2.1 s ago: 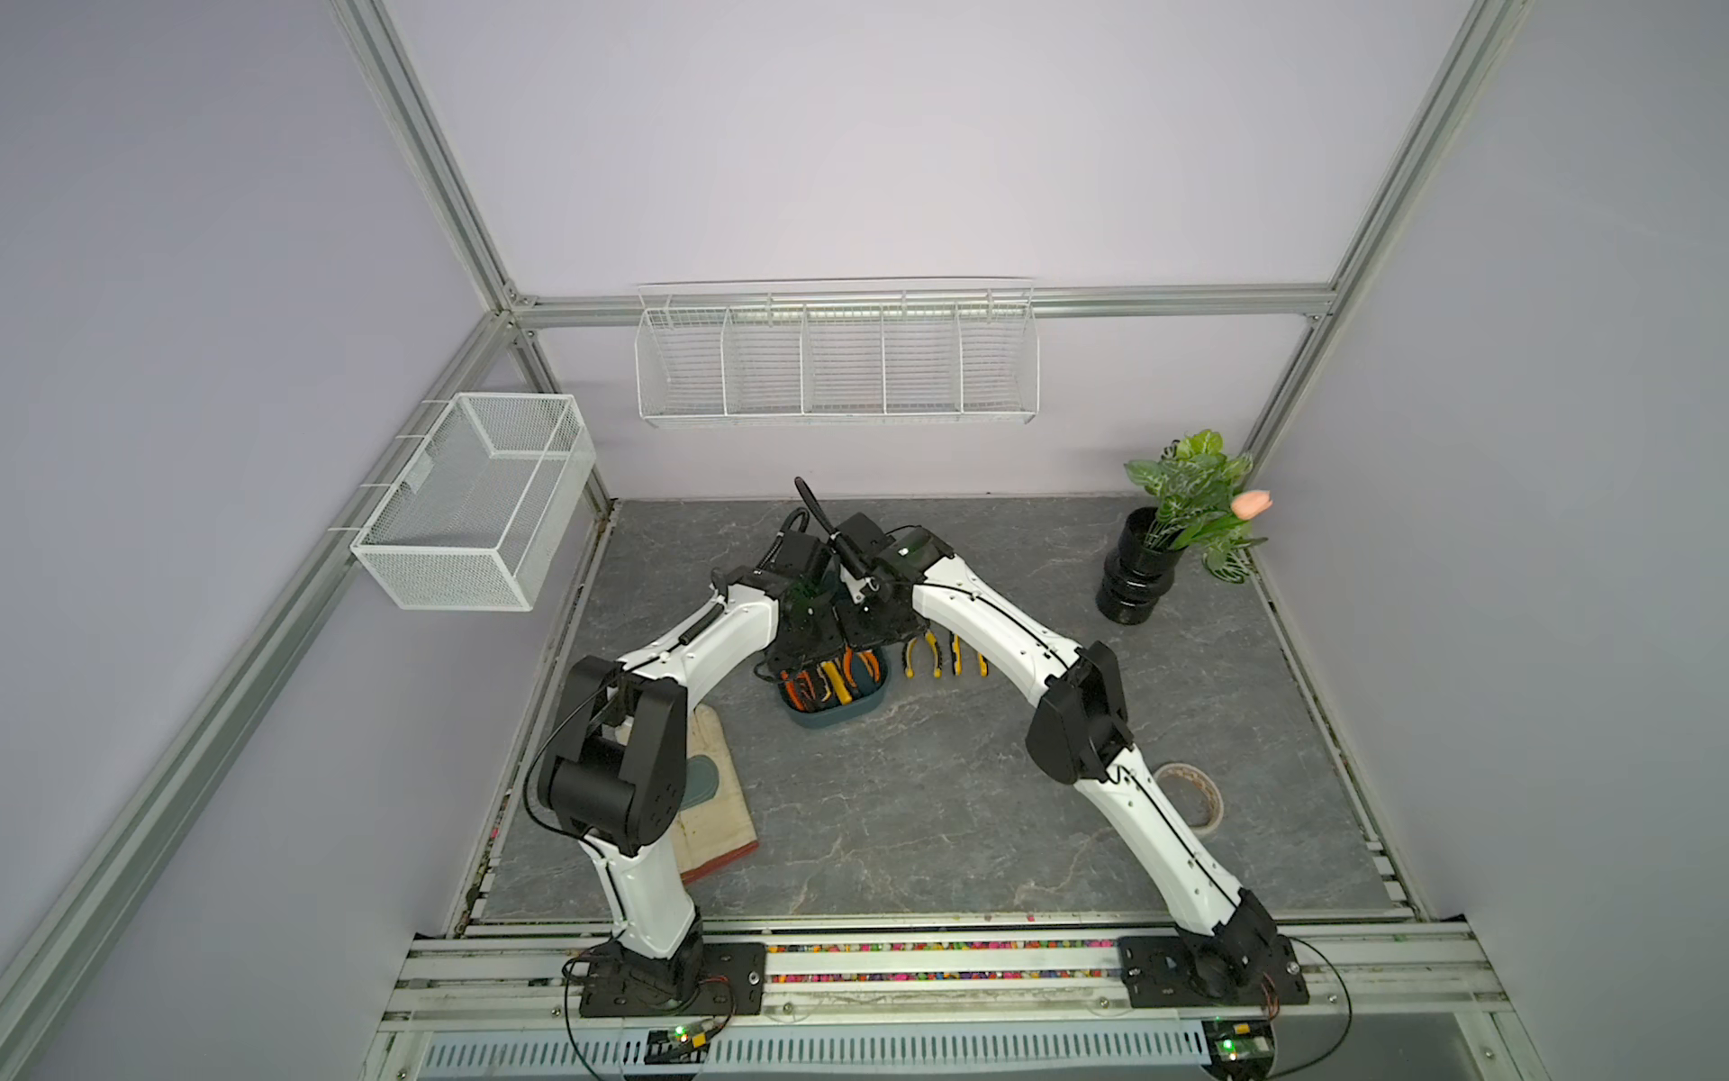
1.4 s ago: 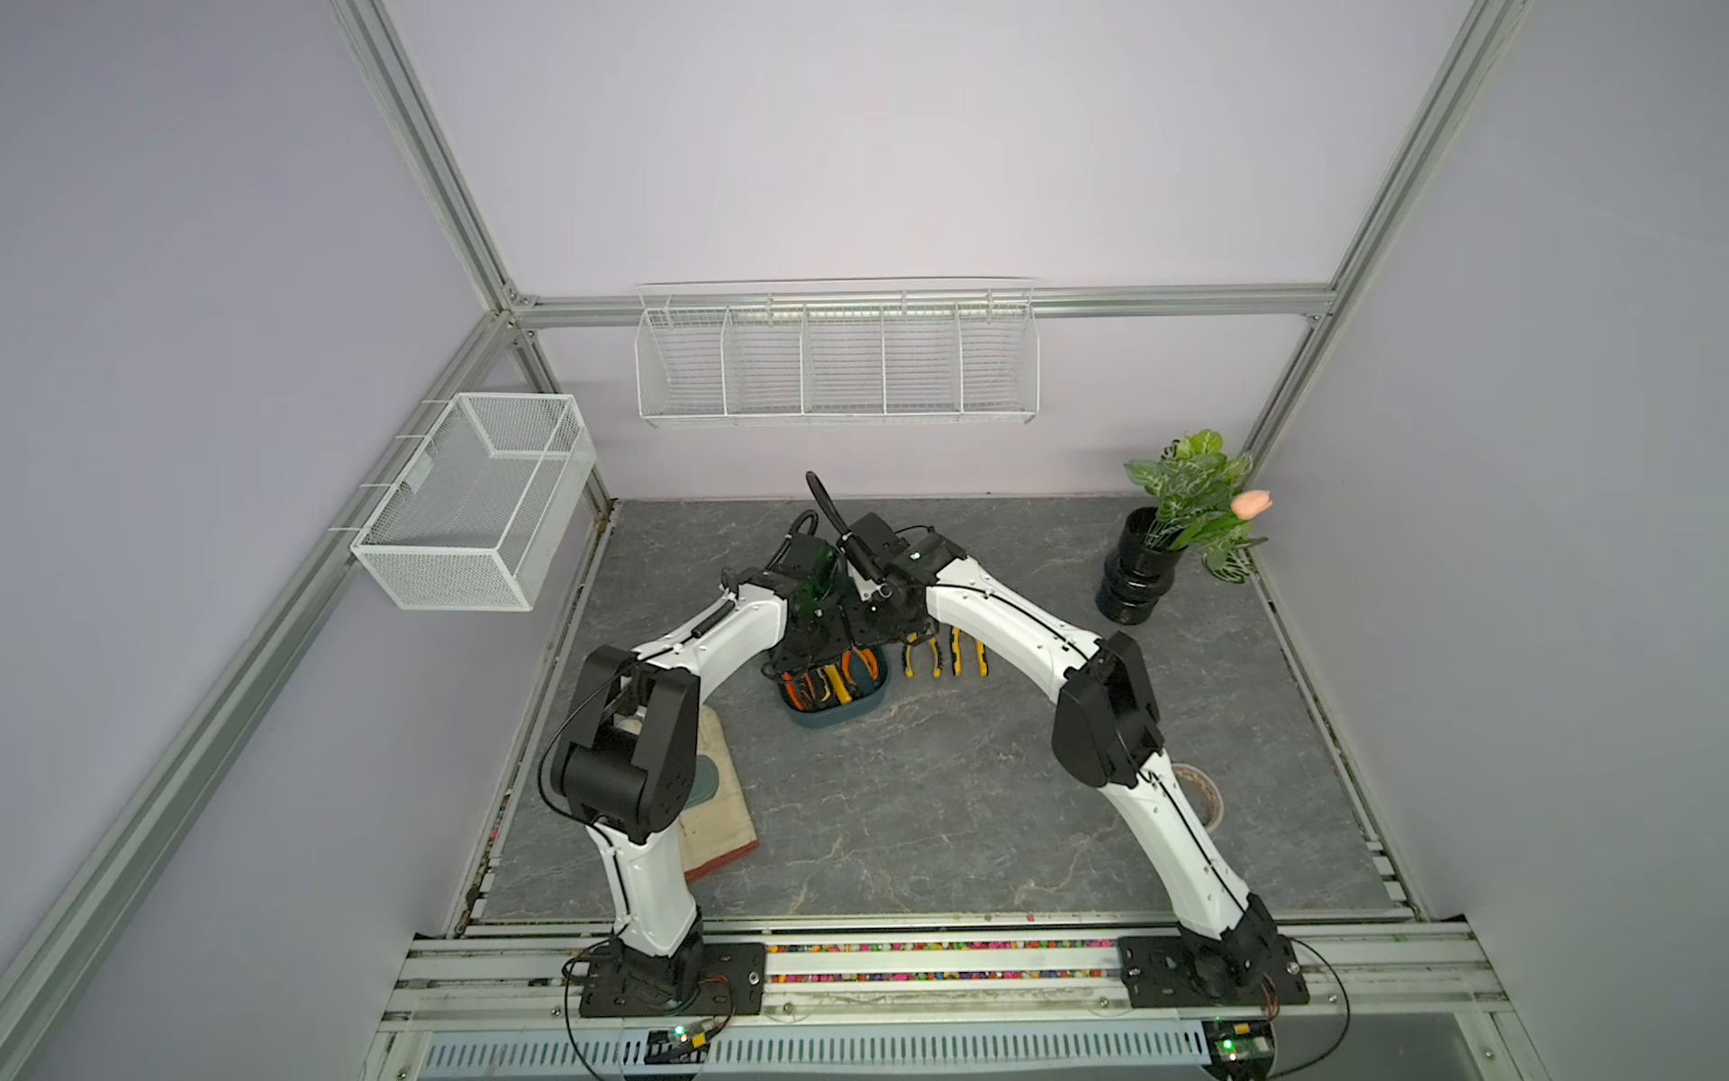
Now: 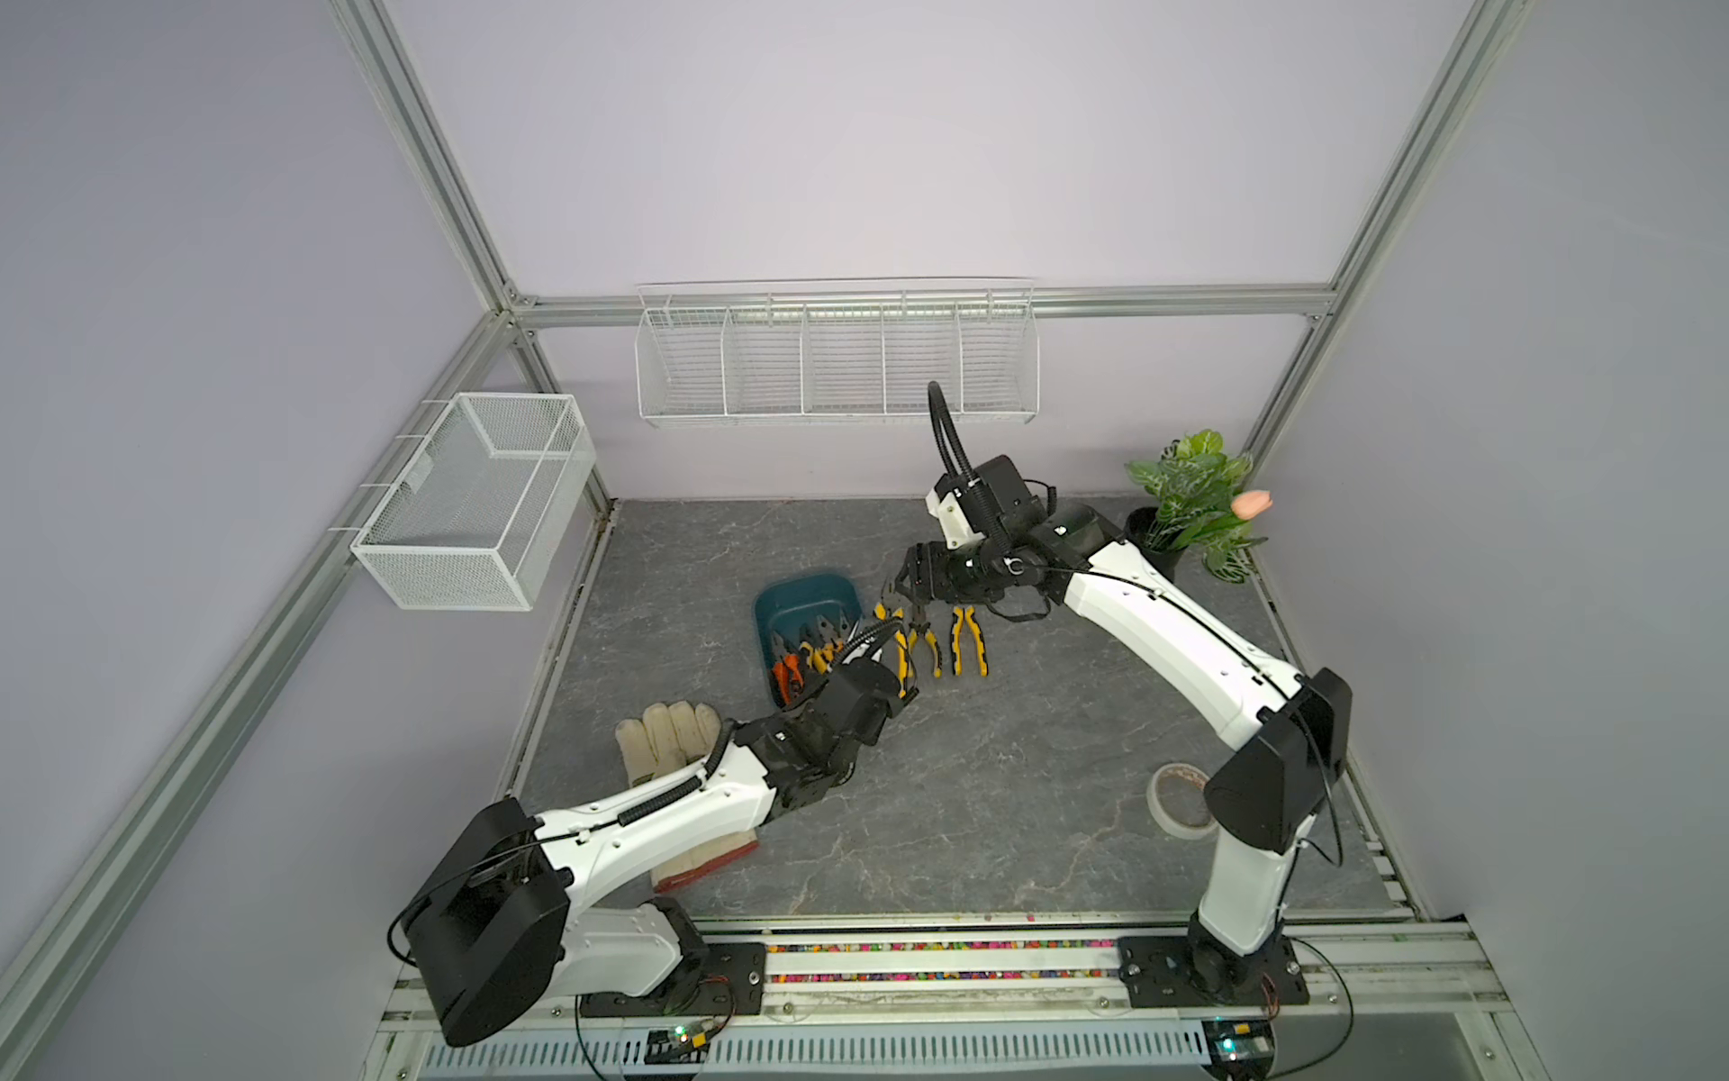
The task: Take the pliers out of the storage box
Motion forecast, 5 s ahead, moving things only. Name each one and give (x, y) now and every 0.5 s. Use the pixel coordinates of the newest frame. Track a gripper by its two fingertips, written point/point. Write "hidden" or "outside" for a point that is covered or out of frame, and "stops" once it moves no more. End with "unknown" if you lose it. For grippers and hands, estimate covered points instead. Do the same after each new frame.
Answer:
yellow and black pliers: (897, 643) (908, 651) (913, 654) (913, 643) (915, 636) (916, 629) (918, 625) (917, 626) (910, 625) (910, 627) (949, 633)
left gripper: (883, 665)/(902, 657) (891, 670)/(910, 662) (897, 673)/(916, 665) (902, 668)/(921, 659) (905, 665)/(924, 656) (908, 662)/(927, 654) (908, 662)/(927, 654) (906, 662)/(928, 654) (899, 662)/(932, 654) (895, 662)/(934, 656) (842, 660)/(887, 661)
right gripper: (894, 581)/(910, 600) (889, 589)/(908, 608) (889, 592)/(908, 611) (891, 592)/(910, 608) (898, 590)/(913, 604) (903, 588)/(917, 598) (907, 584)/(920, 592) (902, 587)/(916, 595) (902, 590)/(916, 598) (902, 591)/(916, 600) (943, 596)/(957, 600)

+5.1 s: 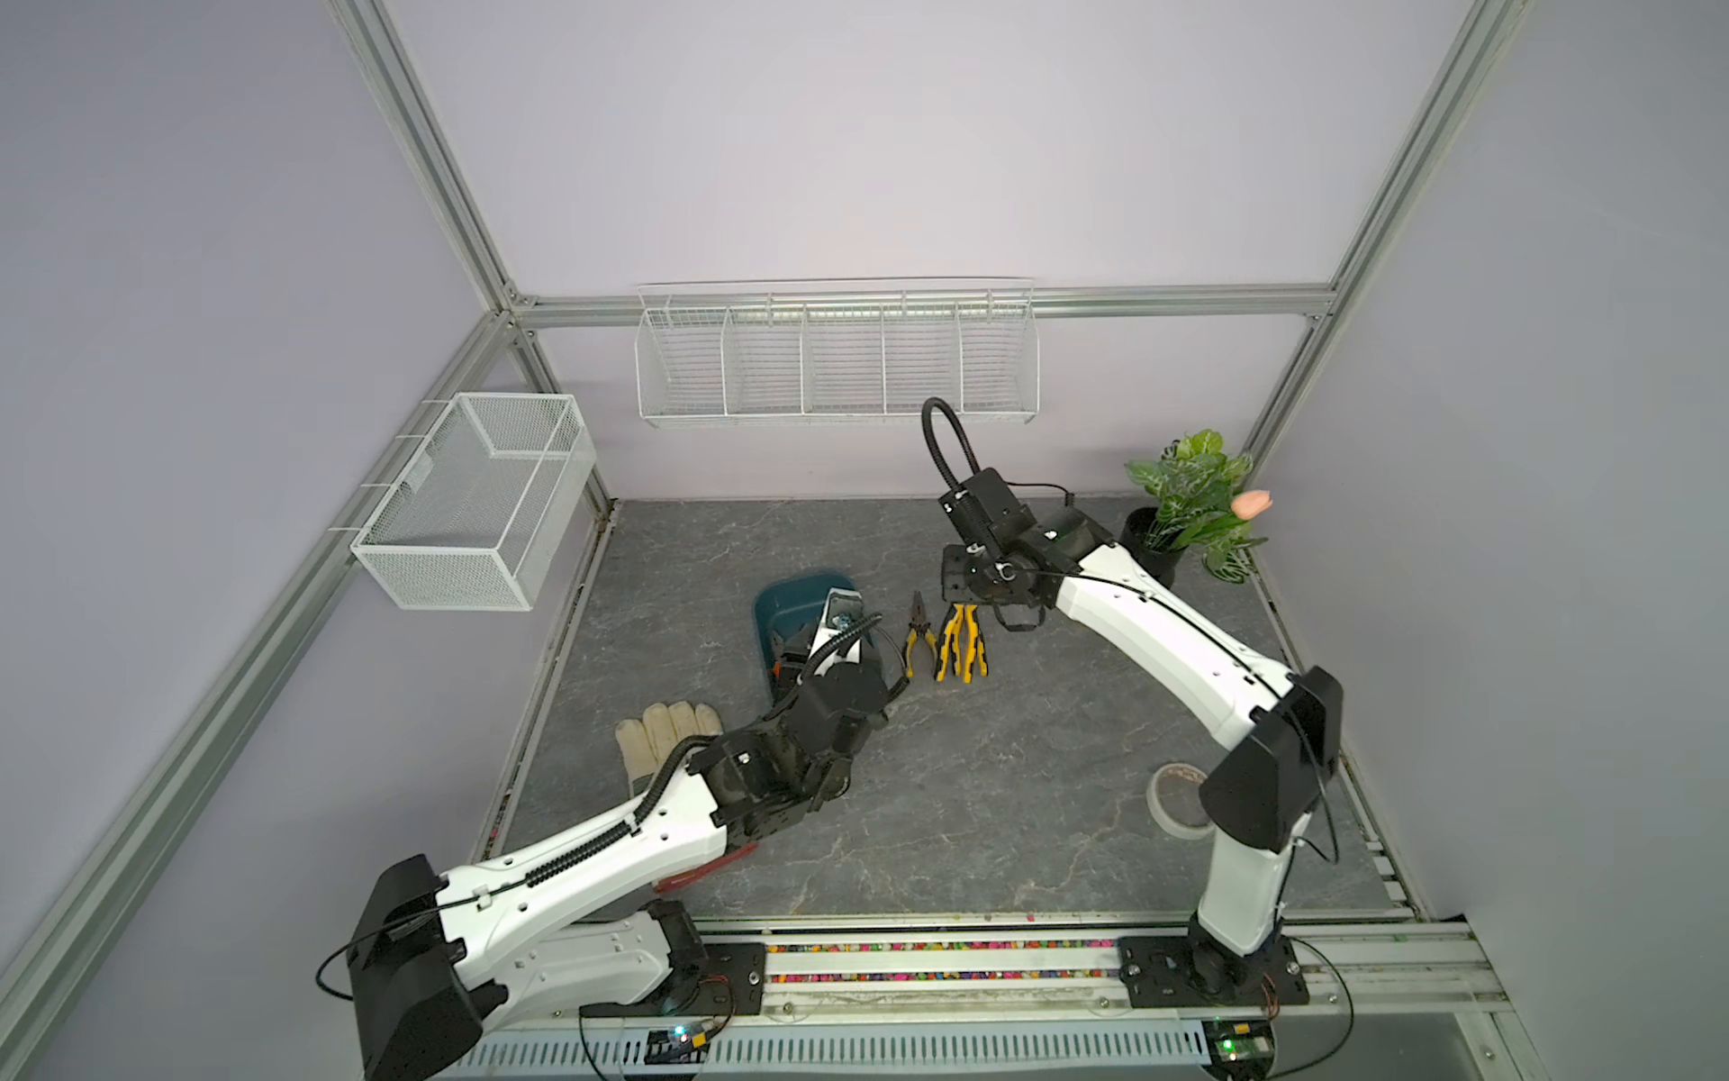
yellow and black pliers: (959, 635) (1033, 641) (1007, 627) stops
left gripper: (829, 659)/(875, 662) (816, 665)/(864, 668) (797, 652)/(843, 655) (790, 655)/(836, 658) (789, 657)/(835, 659) (789, 657)/(835, 659) (788, 657)/(834, 659) (786, 655)/(832, 657) (794, 654)/(837, 656) (811, 662)/(845, 662) (814, 674)/(842, 672)
right gripper: (954, 597)/(967, 600) (1025, 601)/(1041, 603) (998, 587)/(1014, 587) (994, 585)/(1010, 585) (995, 593)/(1011, 593) (996, 600)/(1013, 600) (992, 599)/(1015, 599) (987, 593)/(1019, 593) (992, 587)/(1022, 594) (1010, 598)/(1029, 617) (1010, 641)/(1029, 660)

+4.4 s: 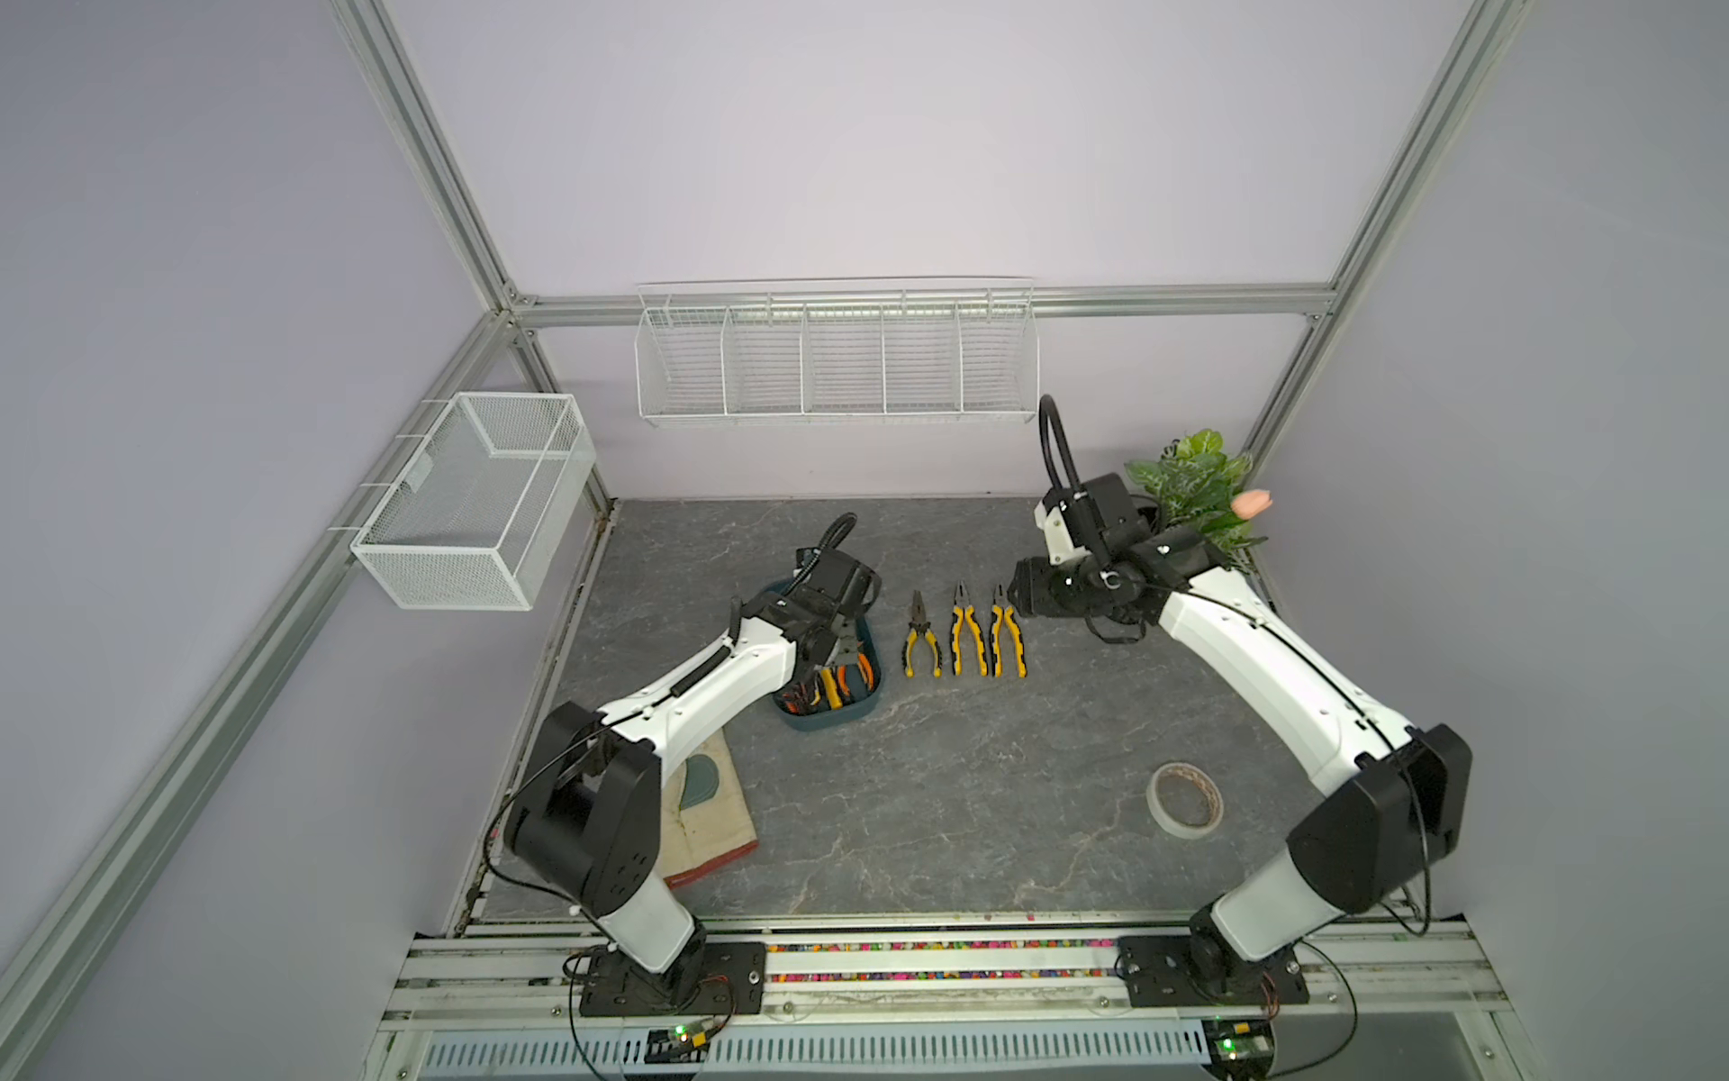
yellow and black pliers: (824, 668) (824, 668) (824, 668) hidden hidden (902, 649) stops
left gripper: (811, 659)/(846, 659) (813, 672)/(843, 670) (816, 684)/(840, 681) (810, 682)/(827, 681) (818, 675)/(834, 675) (861, 669)/(878, 669) (882, 671)/(900, 671) stops
right gripper: (1010, 589)/(1029, 608) (1010, 632)/(1029, 651) (1010, 676)/(1029, 695) (995, 671)/(1014, 690) (958, 621)/(977, 640) (939, 576)/(958, 595) (915, 570)/(936, 589) (888, 580)/(911, 599) (875, 601)/(901, 617) stops

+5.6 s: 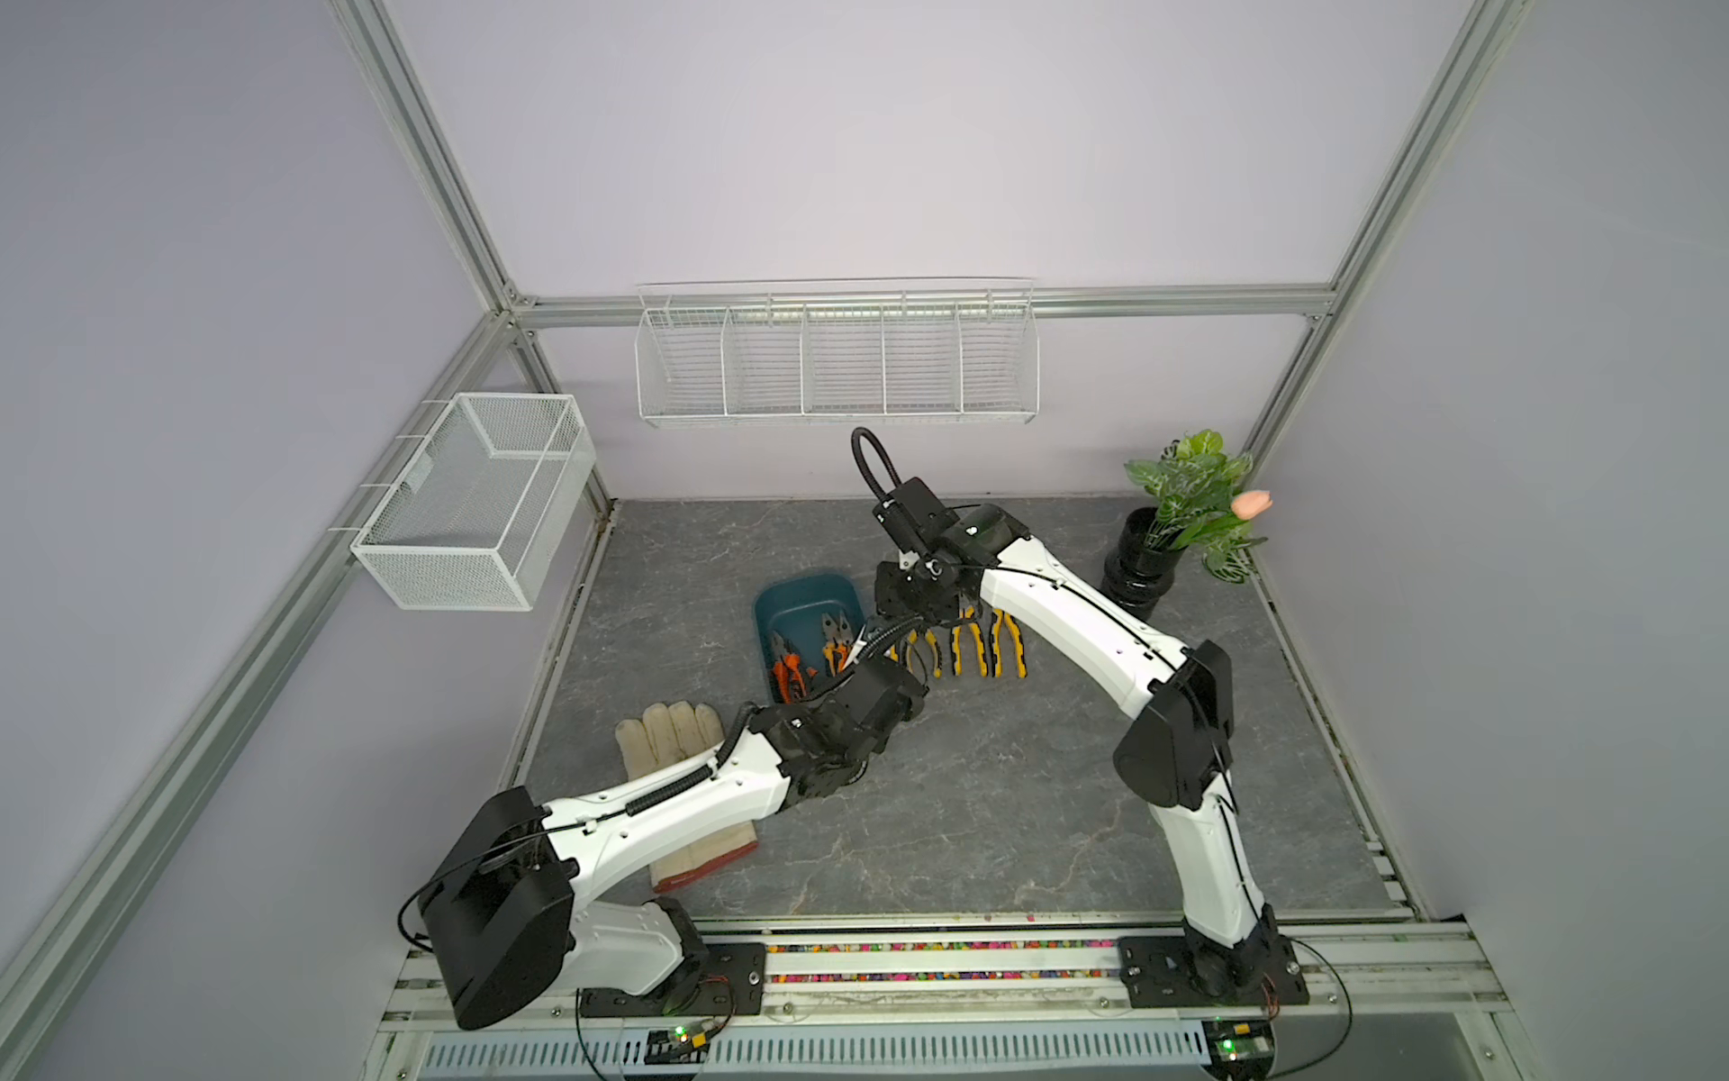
yellow and black pliers: (905, 654) (905, 654) (904, 654) (902, 654) (903, 653) (920, 646) (984, 630) (1064, 640) (1061, 630) stops
left gripper: (897, 670)/(913, 668) (897, 669)/(914, 666) (895, 664)/(917, 662) (888, 662)/(922, 663) (884, 662)/(925, 664) (877, 658)/(921, 661) (831, 650)/(878, 655) (810, 662)/(861, 667) stops
right gripper: (883, 605)/(905, 616) (886, 608)/(902, 616) (885, 609)/(899, 617) (880, 611)/(894, 619) (880, 609)/(894, 617) (904, 600)/(917, 608) (977, 589)/(993, 592) (1054, 604)/(1070, 604) (1050, 591)/(1067, 591) (1037, 586)/(1053, 586) (1033, 594)/(1049, 594)

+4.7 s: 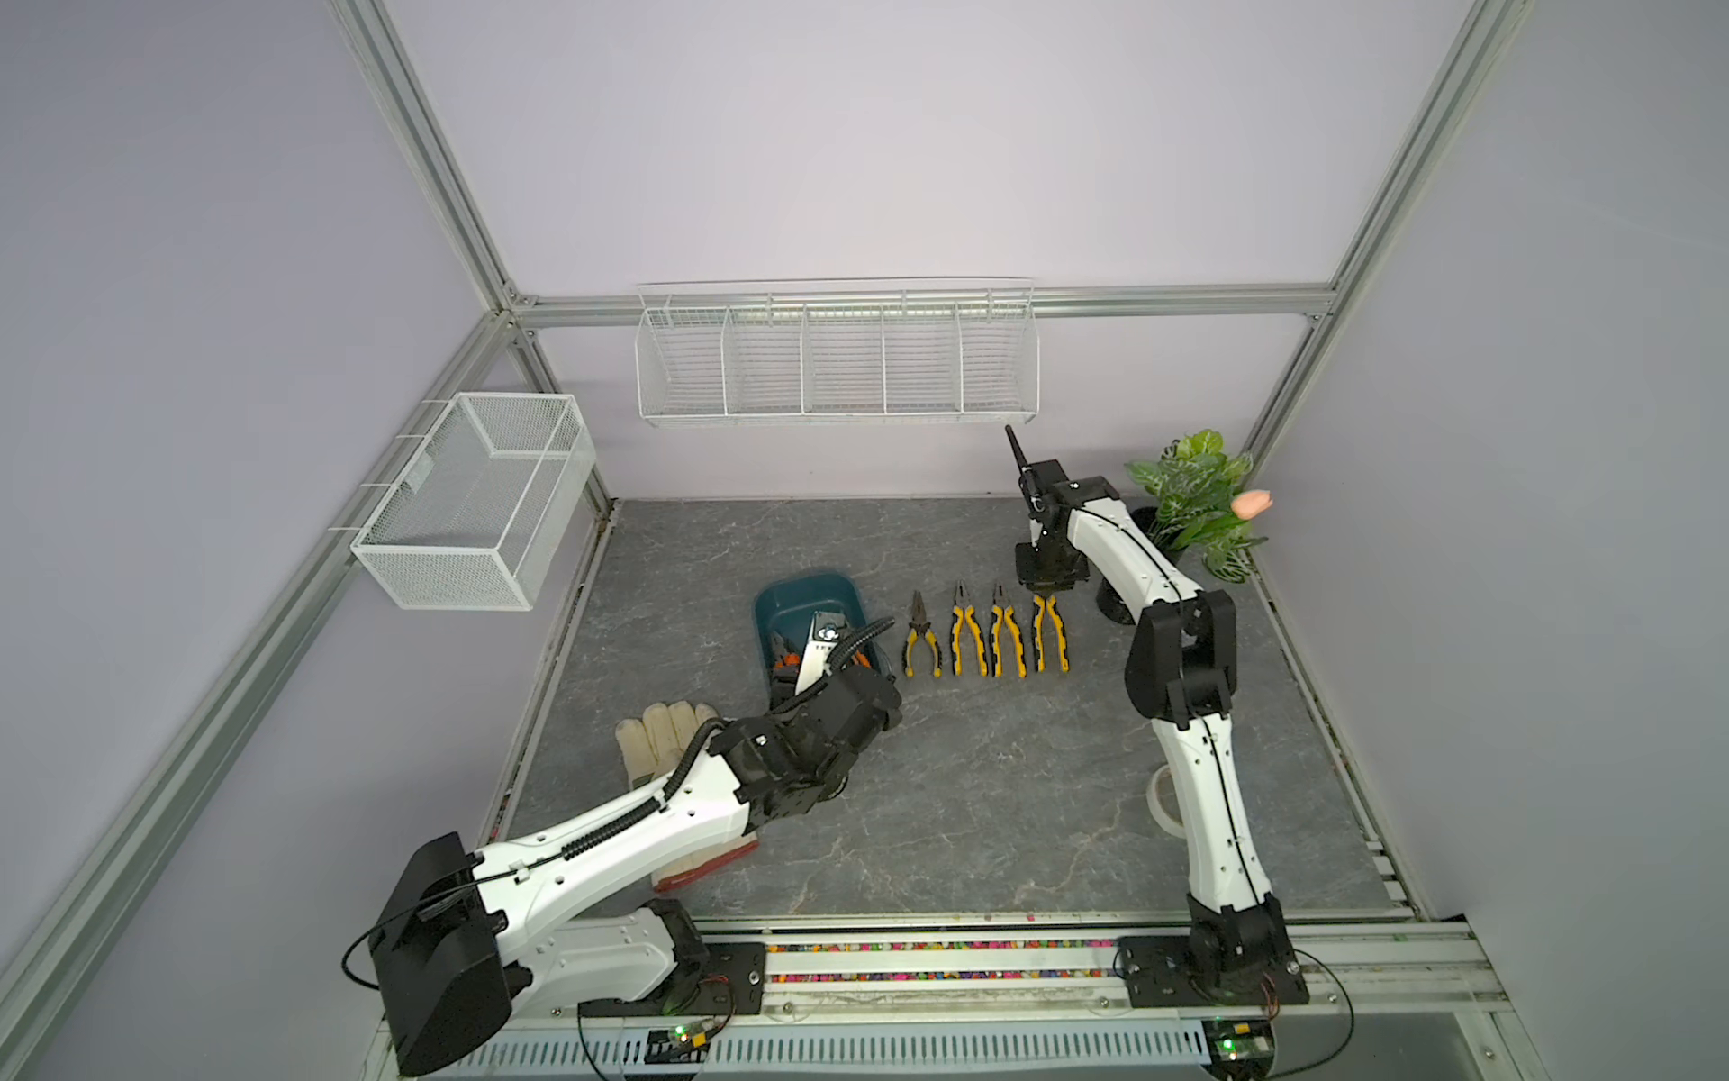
orange-handled pliers: (854, 654) (854, 654) (854, 654) hidden hidden hidden hidden hidden (886, 657) (901, 652) (901, 649)
left gripper: (819, 668)/(867, 673) (821, 668)/(870, 673) (821, 668)/(870, 673) (837, 669)/(878, 670) (854, 673)/(885, 670) (848, 680)/(876, 678) (839, 683)/(860, 680) (823, 678)/(839, 677) (848, 674)/(864, 673) (892, 671)/(909, 668) (894, 667)/(910, 664)
right gripper: (1035, 586)/(1051, 586) (1032, 597)/(1048, 597) (1028, 595)/(1055, 595) (1019, 586)/(1045, 596) (1013, 589)/(1034, 610) (1020, 622)/(1041, 644) (1021, 628)/(1043, 649) (1017, 630)/(1038, 651) (976, 614)/(996, 635) (907, 590)/(926, 612) (893, 602)/(912, 620)

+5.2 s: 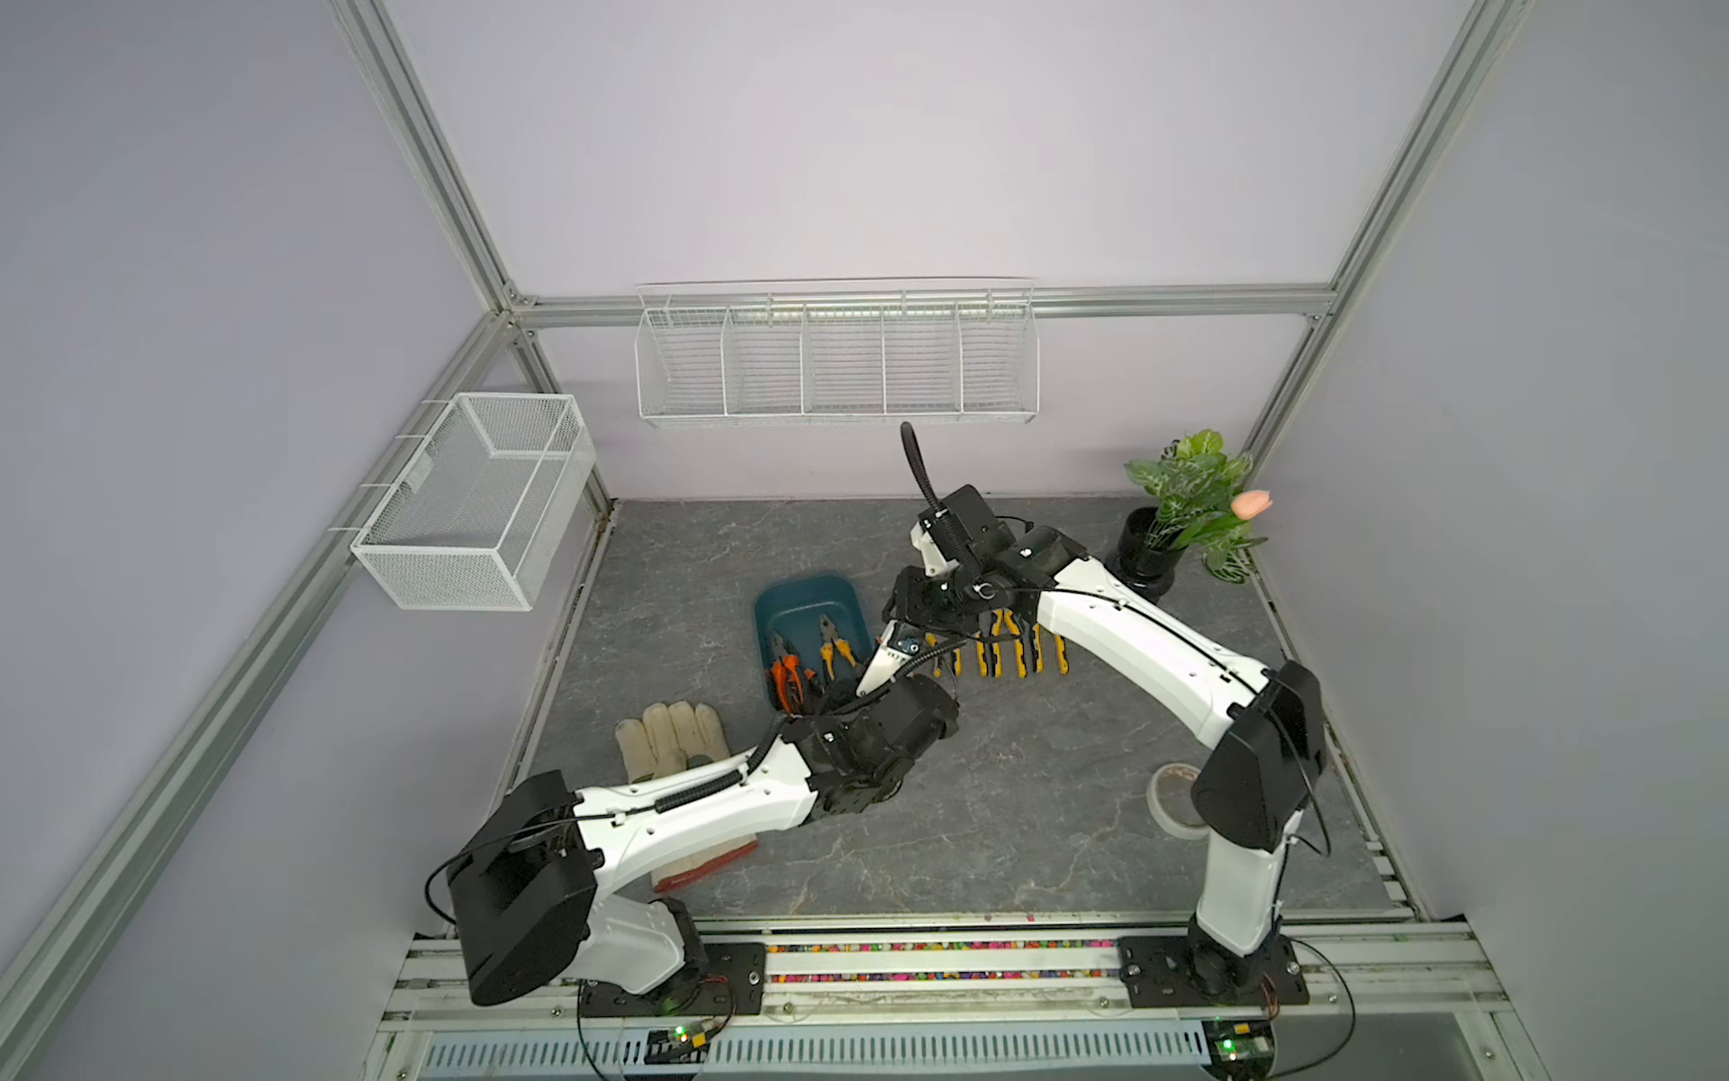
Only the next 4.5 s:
orange-handled pliers: (900, 649) (900, 647) (899, 644) (897, 640) (1032, 705) (1067, 757) stops
left gripper: (894, 665)/(910, 662) (893, 665)/(919, 662) (879, 666)/(916, 666) (848, 670)/(897, 676) (754, 692)/(808, 689) (767, 695)/(824, 695) (767, 695)/(824, 695) (769, 693)/(826, 693) (774, 690)/(831, 690) (784, 676)/(839, 678)
right gripper: (889, 608)/(908, 624) (896, 611)/(911, 623) (901, 611)/(915, 619) (905, 605)/(918, 613) (1032, 673)/(1048, 678) (1056, 716)/(1072, 716) (1052, 720)/(1069, 720) (1050, 718)/(1069, 718) (1046, 710)/(1074, 710) (1041, 699)/(1075, 699)

